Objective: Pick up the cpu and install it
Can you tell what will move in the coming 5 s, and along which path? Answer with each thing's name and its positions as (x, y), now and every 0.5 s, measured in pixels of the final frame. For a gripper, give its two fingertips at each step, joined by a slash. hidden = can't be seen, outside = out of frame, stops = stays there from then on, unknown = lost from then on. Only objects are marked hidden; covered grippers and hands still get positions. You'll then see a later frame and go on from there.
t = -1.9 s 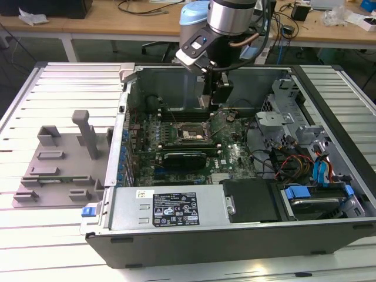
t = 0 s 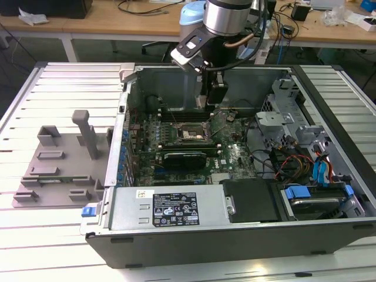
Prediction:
square silver CPU: (206, 102) (201, 103) (197, 103) (193, 104) (190, 104) (188, 105) (186, 105) (185, 106) (184, 106) (182, 106) (181, 107)
gripper: (208, 111)/(205, 98) (202, 111)/(199, 99) (197, 112)/(194, 99) (193, 113)/(191, 100) (190, 113)/(188, 101) (188, 114)/(186, 101) (187, 114)/(185, 101) (186, 114)/(184, 102) (185, 115)/(182, 102) (183, 115)/(181, 102) (181, 116)/(179, 103)

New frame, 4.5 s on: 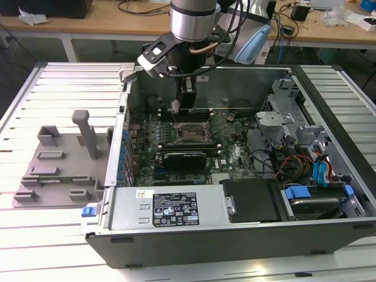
square silver CPU: (182, 106) (181, 107) (180, 108) (181, 108) (181, 109) (181, 109) (183, 110) (185, 110) stops

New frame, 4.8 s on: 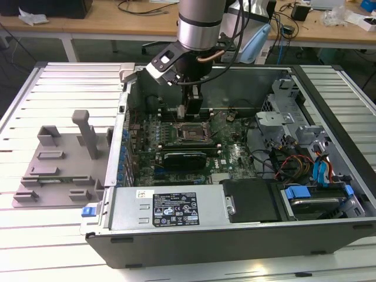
square silver CPU: (187, 112) (187, 112) (188, 113) (188, 115) (189, 116) (190, 117) (191, 118) (191, 121) (192, 123) (193, 125) (193, 129)
gripper: (188, 120)/(186, 107) (188, 121)/(186, 108) (188, 122)/(186, 109) (189, 123)/(187, 111) (191, 124)/(189, 112) (192, 125)/(189, 112) (192, 125)/(189, 112) (192, 126)/(189, 113) (193, 129)/(191, 117) (194, 133)/(192, 121) (194, 136)/(192, 123)

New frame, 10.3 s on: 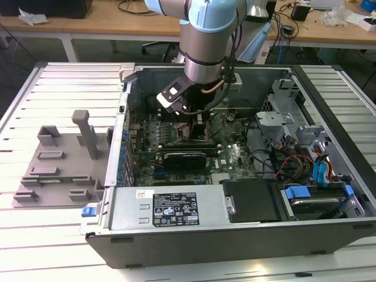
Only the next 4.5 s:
gripper: (193, 139)/(191, 127) (193, 139)/(191, 127) (193, 140)/(191, 126) (193, 140)/(191, 126) (193, 139)/(191, 127) (193, 138)/(191, 127) (192, 138)/(191, 126) (192, 138)/(191, 126) (193, 132)/(192, 120) (193, 121)/(193, 116)

